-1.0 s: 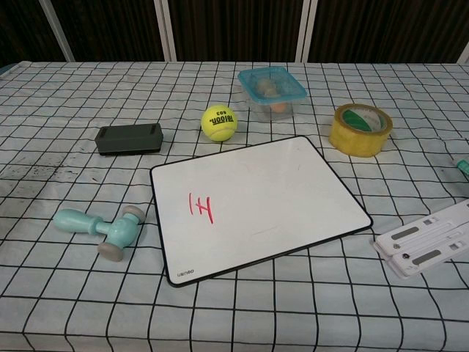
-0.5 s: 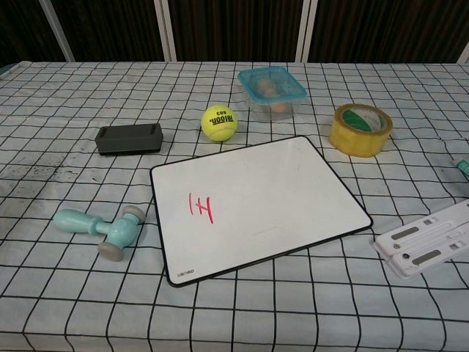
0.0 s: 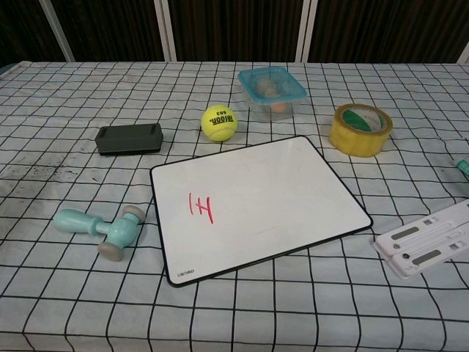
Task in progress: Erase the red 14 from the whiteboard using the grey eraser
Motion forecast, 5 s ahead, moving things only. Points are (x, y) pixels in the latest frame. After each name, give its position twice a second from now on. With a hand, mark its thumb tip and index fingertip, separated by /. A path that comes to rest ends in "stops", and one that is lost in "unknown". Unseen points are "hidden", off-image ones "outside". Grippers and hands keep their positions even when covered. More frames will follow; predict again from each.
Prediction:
grey eraser: (130, 139) (130, 139) (130, 139) (130, 139) (130, 139) (130, 139) (130, 139) (130, 139) (130, 139) (130, 140) (137, 132)
left robot hand: outside outside outside (43, 133)/(76, 67) (97, 145)/(131, 89) (111, 145)/(140, 101) (110, 144)/(133, 113) (115, 147)/(136, 124) (115, 147)/(136, 125) (116, 149)/(136, 126) (122, 142)/(144, 117)

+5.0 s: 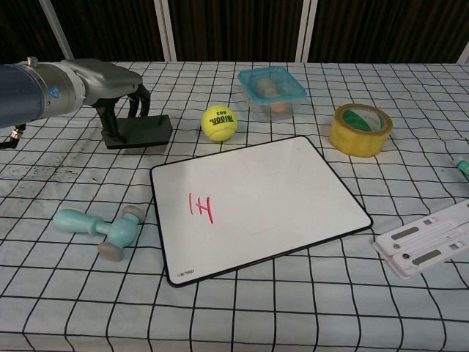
grey eraser: (137, 132) (166, 134) (202, 155) (210, 175) (208, 179) (207, 200) (213, 216) (216, 195) (203, 148) (133, 96) (84, 120)
left robot hand: (122, 142)/(144, 117) (141, 144)/(173, 117) (171, 164)/(210, 138) (182, 185)/(216, 157) (180, 190)/(215, 161) (174, 211)/(213, 182) (179, 227)/(221, 197) (187, 207)/(225, 177) (174, 162)/(212, 130) (107, 113)/(144, 77) (62, 135)/(95, 103)

